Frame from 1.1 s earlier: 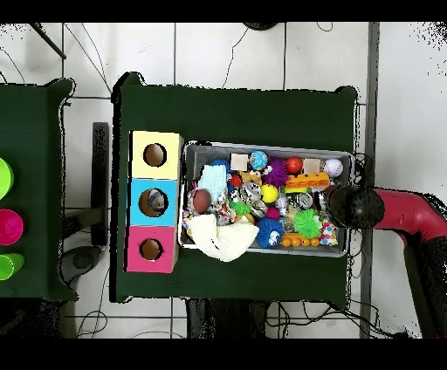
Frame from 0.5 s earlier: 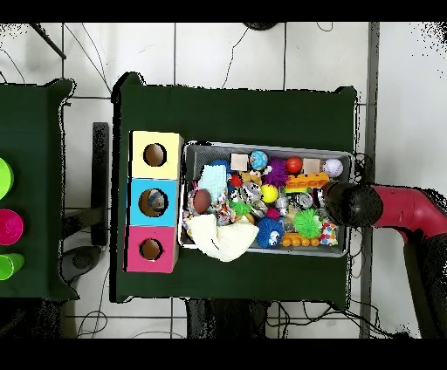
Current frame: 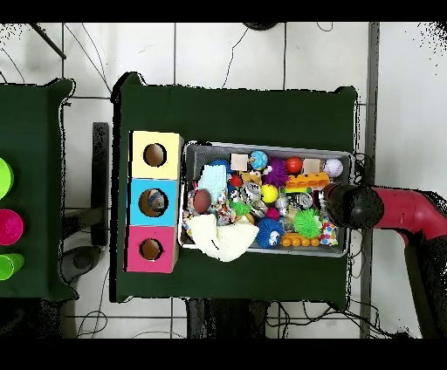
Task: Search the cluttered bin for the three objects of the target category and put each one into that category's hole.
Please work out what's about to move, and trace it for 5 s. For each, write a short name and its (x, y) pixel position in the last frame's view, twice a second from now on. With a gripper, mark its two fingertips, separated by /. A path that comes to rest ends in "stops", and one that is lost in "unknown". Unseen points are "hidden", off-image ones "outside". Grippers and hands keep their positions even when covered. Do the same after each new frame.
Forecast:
gripper: (320, 193)/(334, 190) (328, 198)/(342, 195) (327, 201)/(340, 198) (326, 201)/(339, 198) (323, 198)/(336, 195) (317, 195)/(329, 189) (308, 195)/(319, 188) (308, 195)/(319, 188) (310, 194)/(321, 187) (317, 192)/(328, 185) (328, 190)/(338, 181)

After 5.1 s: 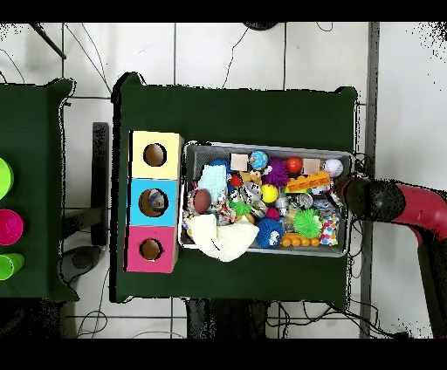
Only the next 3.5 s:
small magenta spiky ball: (328, 197) (329, 198) (332, 198) (334, 201) (336, 205) (337, 205) (340, 202) (343, 201)
gripper: (329, 190)/(339, 181) (330, 191)/(340, 183) (334, 193)/(344, 185) (333, 197)/(343, 189) (331, 203)/(342, 195) (331, 203)/(341, 195) (331, 203)/(339, 195) (334, 200)/(341, 190)

